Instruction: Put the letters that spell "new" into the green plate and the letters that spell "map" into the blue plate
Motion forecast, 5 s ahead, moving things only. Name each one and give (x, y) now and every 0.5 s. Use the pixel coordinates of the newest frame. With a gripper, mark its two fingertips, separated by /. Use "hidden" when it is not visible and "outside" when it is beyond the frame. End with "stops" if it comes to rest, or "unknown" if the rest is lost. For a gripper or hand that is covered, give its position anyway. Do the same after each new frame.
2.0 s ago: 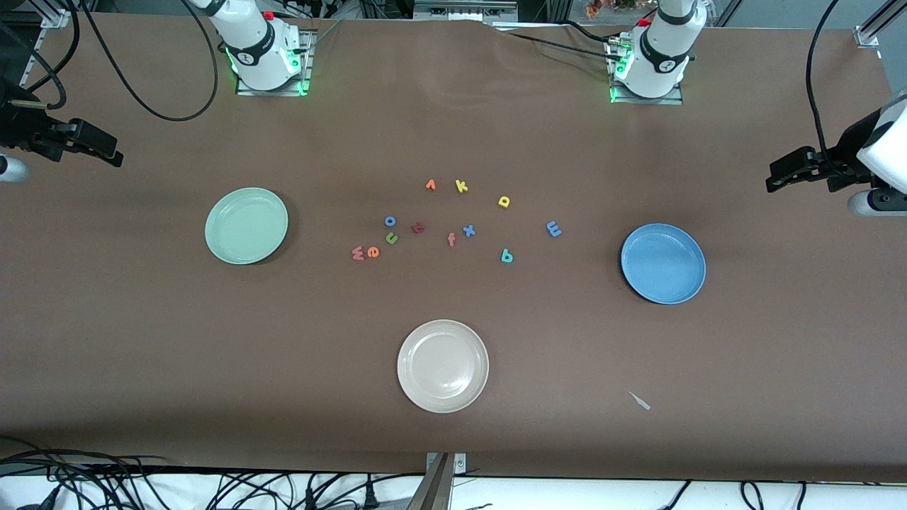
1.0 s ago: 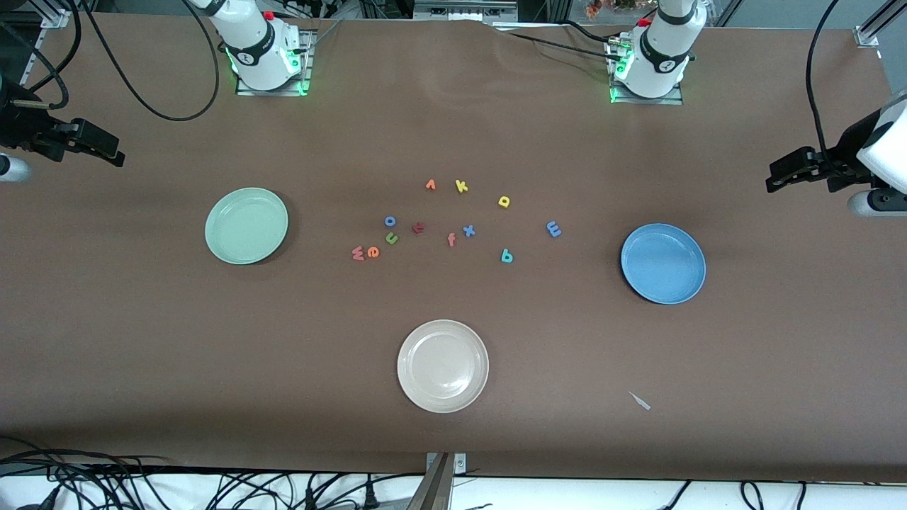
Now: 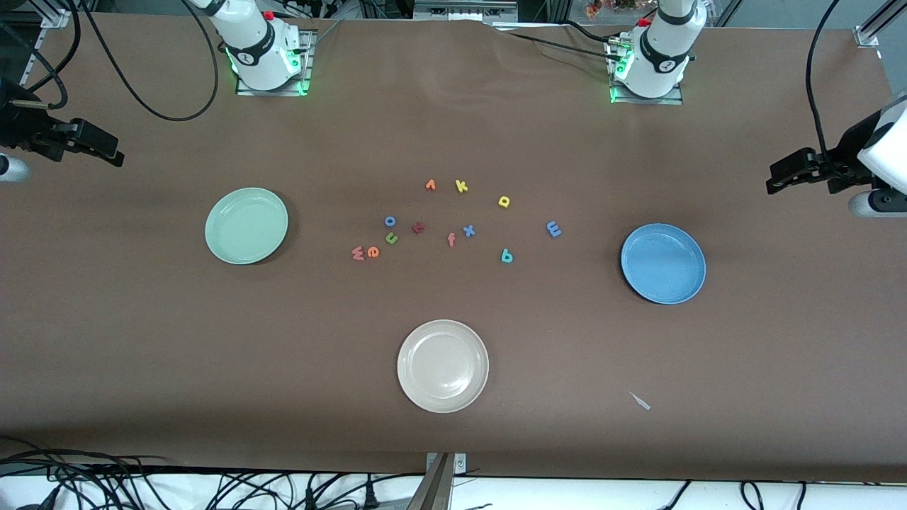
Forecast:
robot's left gripper: (770, 188)/(827, 187) (769, 188)/(826, 188) (769, 189)/(826, 188) (768, 190)/(825, 190) (746, 214)/(799, 213) (663, 234)/(710, 229) (590, 236)/(630, 224) (547, 224)/(581, 210) (539, 221)/(570, 206) (534, 232)/(563, 216) (534, 234)/(559, 220)
robot's right gripper: (64, 157)/(120, 162) (64, 157)/(120, 162) (65, 157)/(121, 162) (114, 177)/(169, 177) (238, 232)/(282, 242) (325, 237)/(358, 254) (375, 239)/(399, 252) (379, 238)/(400, 248) (386, 240)/(395, 244) (323, 232)/(332, 237) (261, 226)/(271, 228)

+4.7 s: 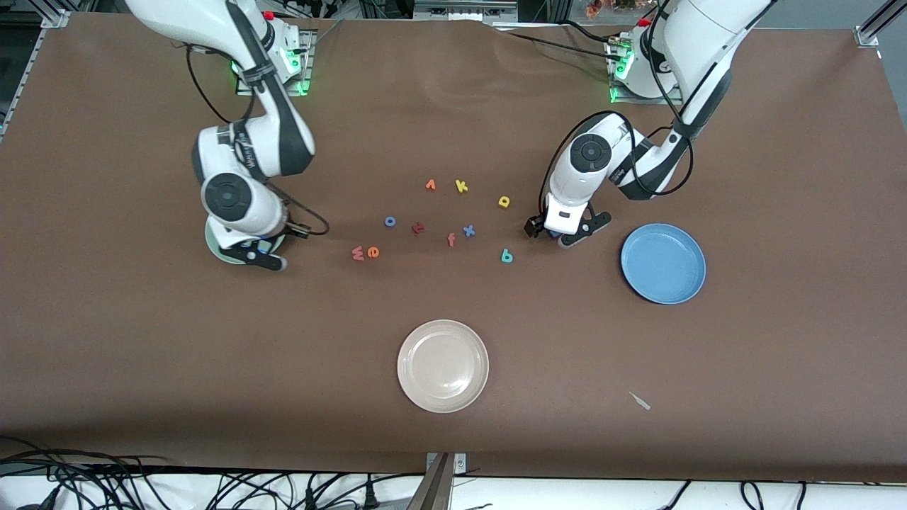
robot's left gripper: (533, 233)/(560, 218) (538, 235)/(560, 223) (543, 235)/(557, 227) (549, 234)/(558, 229) (595, 243)/(606, 240) (667, 257)/(679, 258) (657, 258)/(677, 263) (624, 253)/(662, 261) (573, 242)/(612, 244) (528, 219)/(563, 217) (494, 194)/(529, 190)
robot's right gripper: (281, 228)/(291, 232) (257, 222)/(271, 226) (278, 222)/(304, 233) (344, 241)/(360, 260) (368, 247)/(379, 267) (371, 247)/(381, 263) (371, 251)/(377, 259) (299, 234)/(307, 242) (243, 212)/(253, 218) (236, 209)/(270, 221) (291, 229)/(329, 225)

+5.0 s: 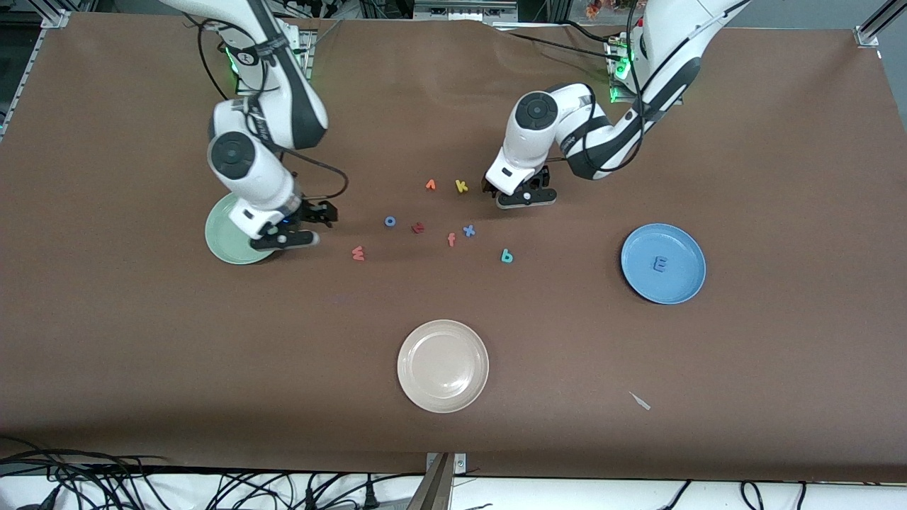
red letter w: (357, 254) hidden hidden hidden hidden hidden hidden (241, 234) stops
robot's left gripper: (494, 194)/(529, 190) (493, 202)/(526, 199) (493, 204)/(520, 201) (494, 203)/(516, 200) (490, 201)/(510, 199) (493, 201)/(507, 200) (495, 201)/(506, 200) (506, 208)/(517, 206) (553, 229)/(566, 229) (626, 248)/(639, 250) (648, 249)/(675, 256)
robot's right gripper: (288, 228)/(326, 224) (333, 253)/(364, 246) (344, 259)/(369, 252) (353, 258)/(363, 255) (311, 249)/(322, 247) (227, 232)/(238, 231) (226, 231)/(243, 229) (212, 235)/(253, 229) (175, 223)/(224, 216) (117, 193)/(170, 185) (38, 186)/(98, 184)

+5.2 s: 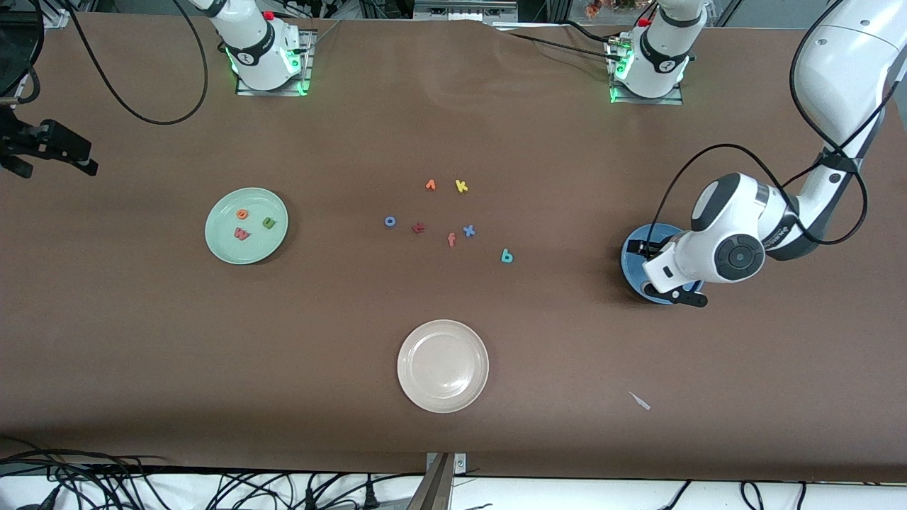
robot's left gripper: (634, 249)/(671, 257) (558, 255)/(596, 256) (502, 254)/(540, 256) (493, 259)/(528, 260) (495, 260)/(525, 261) (495, 259)/(520, 260) (497, 258)/(514, 259) (499, 258)/(511, 258) (514, 262)/(525, 263) (573, 263)/(585, 265) (644, 261)/(656, 265)
robot's right gripper: (35, 173)/(94, 171) (59, 169)/(117, 168) (56, 169)/(114, 169) (58, 167)/(115, 168) stops

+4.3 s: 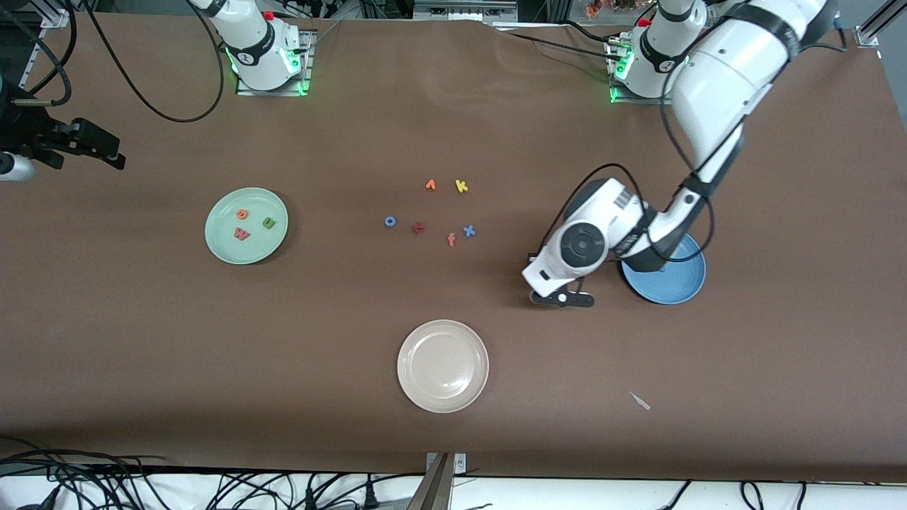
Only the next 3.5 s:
robot's left gripper: (550, 264)/(562, 265) (627, 262)/(639, 265) (664, 259)/(680, 264) (680, 250)/(720, 261) (703, 249)/(745, 258) (713, 244)/(759, 247) (762, 220)/(816, 217) (784, 184)/(844, 181)

